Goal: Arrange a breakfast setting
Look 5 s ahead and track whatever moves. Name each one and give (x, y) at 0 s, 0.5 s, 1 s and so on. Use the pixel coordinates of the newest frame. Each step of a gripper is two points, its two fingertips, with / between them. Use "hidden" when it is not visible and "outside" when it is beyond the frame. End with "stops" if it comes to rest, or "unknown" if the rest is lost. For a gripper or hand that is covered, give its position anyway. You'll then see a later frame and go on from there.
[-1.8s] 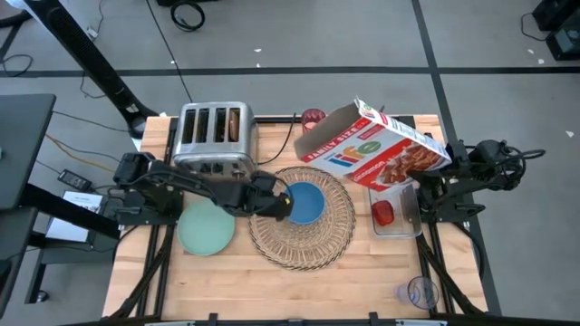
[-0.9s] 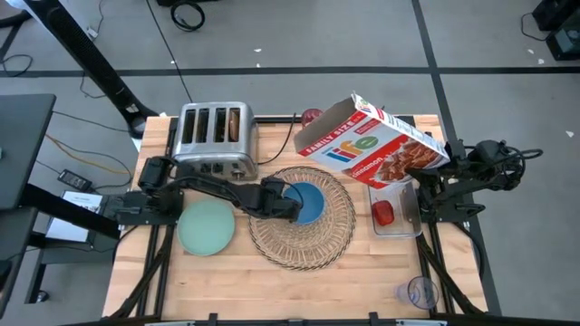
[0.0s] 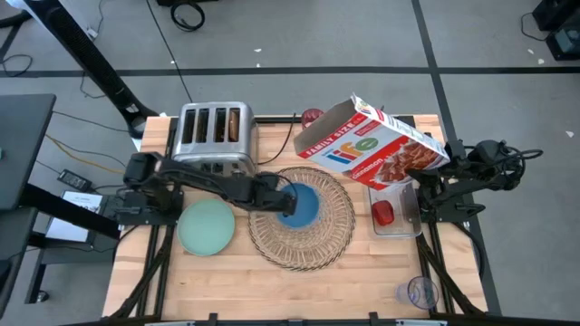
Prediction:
blue bowl: (297, 206) (282, 200) stops
Life cereal box: (371, 145) (370, 147) (368, 152) (361, 171) (353, 182) (346, 189) (342, 190) stops
robot's left gripper: (276, 197)/(277, 198) (261, 196)/(261, 196) (263, 199)/(267, 199) (256, 192)/(267, 194) (246, 174)/(256, 175) (246, 175)/(256, 178) (246, 181)/(256, 184) (249, 180)/(258, 184) (249, 180)/(258, 185) (248, 182)/(257, 186) (248, 184)/(257, 190)
robot's right gripper: (404, 169)/(399, 154) (404, 170)/(399, 155) (403, 174)/(397, 159) (395, 184)/(390, 169) (385, 192)/(381, 177) (376, 195)/(373, 181) stops

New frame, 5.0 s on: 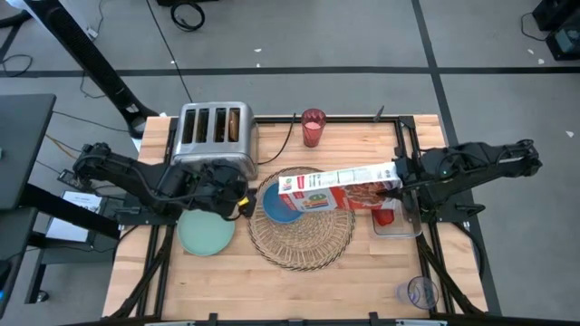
robot's left gripper: (248, 184)/(257, 190) (244, 191)/(251, 200) (244, 193)/(251, 202) (247, 194)/(254, 203) (254, 198)/(260, 207) stops

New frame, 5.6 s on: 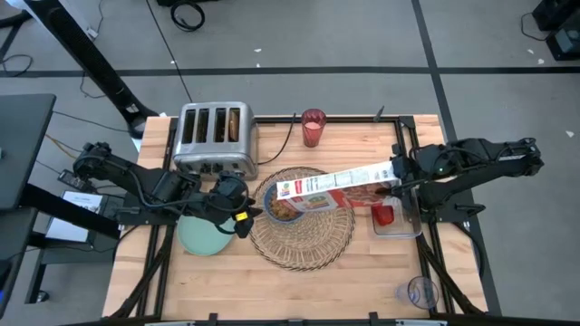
Life cereal box: (338, 187) (343, 183) (343, 185) (343, 186) (343, 185) (344, 184) (347, 181) (347, 180) (348, 179) (353, 170) (360, 149)
robot's left gripper: (256, 202)/(262, 210) (263, 201)/(268, 210) (262, 196)/(267, 205) (262, 195)/(267, 204) (262, 195)/(267, 204) (262, 195)/(267, 204) (263, 181)/(265, 190) (250, 163)/(249, 172) (243, 156)/(242, 165) stops
robot's right gripper: (375, 193)/(373, 177) (379, 188)/(377, 173) (377, 191)/(376, 176) (378, 191)/(376, 176) (378, 191)/(376, 176) (379, 190)/(377, 176) (382, 188)/(380, 173) (382, 187)/(380, 172) (383, 185)/(381, 171) (386, 179)/(384, 164) (398, 165)/(393, 150)

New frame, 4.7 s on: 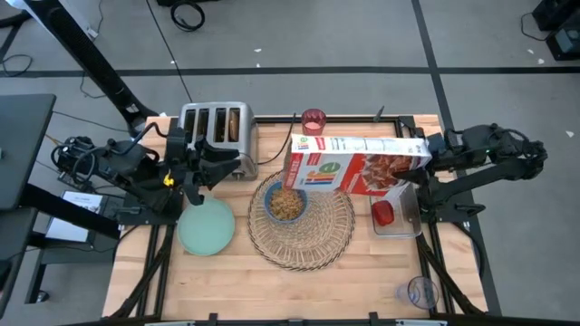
Life cereal box: (355, 165) (363, 139) (399, 80) (410, 66) (339, 85) (286, 103) (275, 98) (273, 119) (271, 140) (273, 171) (273, 208)
robot's left gripper: (241, 152)/(241, 161) (244, 154)/(245, 164) (257, 151)/(260, 162) (281, 144)/(283, 165) (285, 144)/(287, 171) (285, 141)/(287, 167) (286, 126)/(288, 145) (285, 129)/(287, 145) (270, 131)/(273, 147) (270, 184)/(268, 201) (257, 221)/(253, 238)
robot's right gripper: (390, 174)/(387, 159) (404, 158)/(398, 143) (431, 130)/(421, 113) (441, 120)/(431, 98) (370, 141)/(360, 122) (333, 145)/(327, 127) (318, 140)/(315, 122) (321, 152)/(317, 124) (359, 163)/(353, 135) (379, 154)/(375, 126) (347, 180)/(343, 150)

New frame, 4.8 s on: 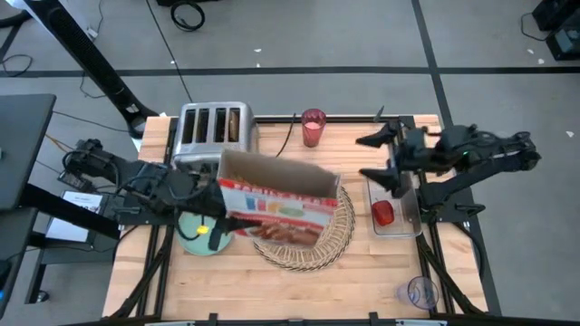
Life cereal box: (277, 199) (266, 222) (246, 256) (235, 268) (224, 280) (221, 279) (215, 282) (210, 288) (207, 291) (203, 288) (201, 290)
robot's left gripper: (263, 209)/(260, 225) (249, 230)/(246, 246) (226, 251)/(221, 268) (220, 270)/(213, 287) (223, 277)/(215, 291) (221, 275)/(214, 288) (216, 274)/(208, 286) (216, 274)/(204, 291) (209, 277)/(195, 294) (196, 273)/(180, 291) (187, 272)/(170, 289)
robot's right gripper: (358, 170)/(354, 141) (340, 212)/(334, 179) (314, 230)/(319, 194) (286, 235)/(300, 197) (289, 221)/(308, 187) (294, 209)/(316, 180) (297, 202)/(322, 176) (294, 200)/(319, 174) stops

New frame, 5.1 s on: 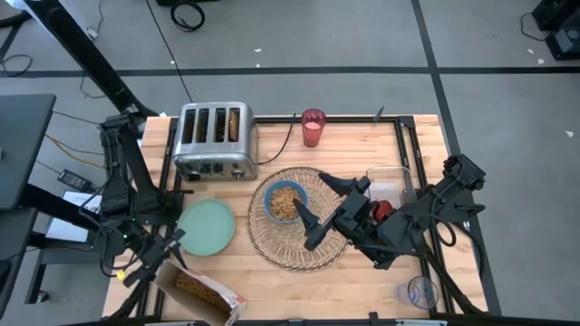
Life cereal box: (200, 291) (199, 289) (199, 289) (200, 287) (200, 285) (200, 280) stops
robot's left gripper: (187, 271)/(170, 288) (186, 270)/(169, 287) (185, 270)/(170, 286) (186, 266)/(170, 283) (185, 263)/(169, 281) (188, 258)/(172, 277) (183, 257)/(165, 277) (173, 247)/(152, 268) (168, 219)/(147, 244) (201, 207)/(193, 237) (254, 160)/(260, 182)
robot's right gripper: (293, 197)/(318, 172) (293, 196)/(318, 172) (293, 196)/(318, 172) (285, 201)/(309, 175) (253, 227)/(272, 198) (242, 250)/(256, 223) (242, 260)/(254, 232) (242, 262)/(253, 233) (244, 258)/(255, 229) (275, 214)/(289, 186) (336, 183)/(348, 161)

